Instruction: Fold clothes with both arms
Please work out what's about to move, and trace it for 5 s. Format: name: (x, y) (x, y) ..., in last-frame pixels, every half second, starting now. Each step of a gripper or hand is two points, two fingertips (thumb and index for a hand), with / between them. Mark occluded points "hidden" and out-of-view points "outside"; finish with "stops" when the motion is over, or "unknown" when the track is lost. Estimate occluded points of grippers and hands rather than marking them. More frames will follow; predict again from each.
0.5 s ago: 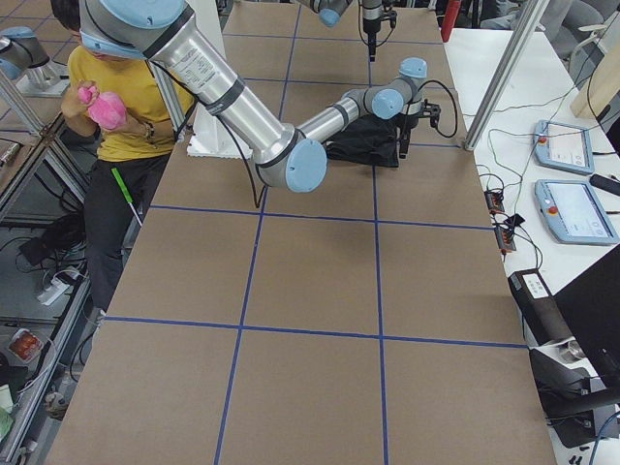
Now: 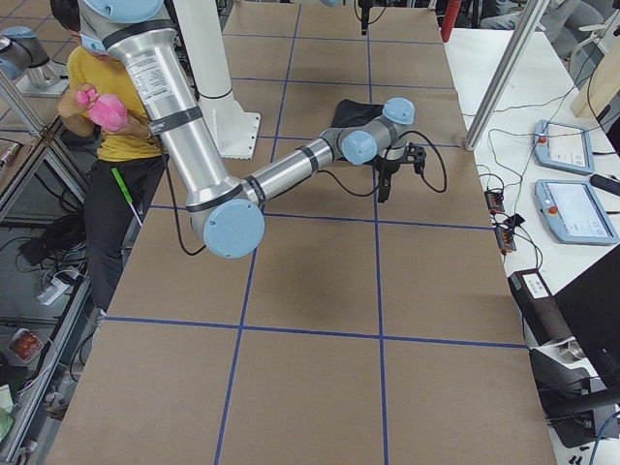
pink plush toy: (105, 109) (106, 117) (107, 125) (107, 130) (107, 127) (107, 125) (107, 124) (107, 123) (107, 122) stops
hand on the left: (81, 93)/(91, 86) (80, 107)/(88, 108) (78, 120)/(85, 129) (77, 129)/(82, 143) (80, 124)/(81, 138) (82, 120)/(80, 134) (83, 122)/(82, 135) (83, 123)/(85, 137) (83, 125)/(87, 138) (81, 121)/(83, 132) (78, 117)/(80, 126)
hand on the right: (124, 118)/(108, 130) (127, 121)/(112, 135) (130, 123)/(117, 140) (132, 123)/(120, 140) (127, 118)/(115, 127) (123, 112)/(111, 116) (122, 109)/(110, 113) (120, 106)/(109, 109) (120, 103)/(108, 108) (124, 109)/(113, 118) (129, 114)/(118, 129)
robot's left gripper: (364, 24)/(362, 36) outside/(350, 9) outside stops
robot's right gripper: (381, 180)/(381, 200) (351, 243)/(354, 268) (308, 306)/(308, 338) (286, 329)/(282, 363) (287, 331)/(282, 365) (288, 331)/(283, 365) (291, 328)/(285, 364) stops

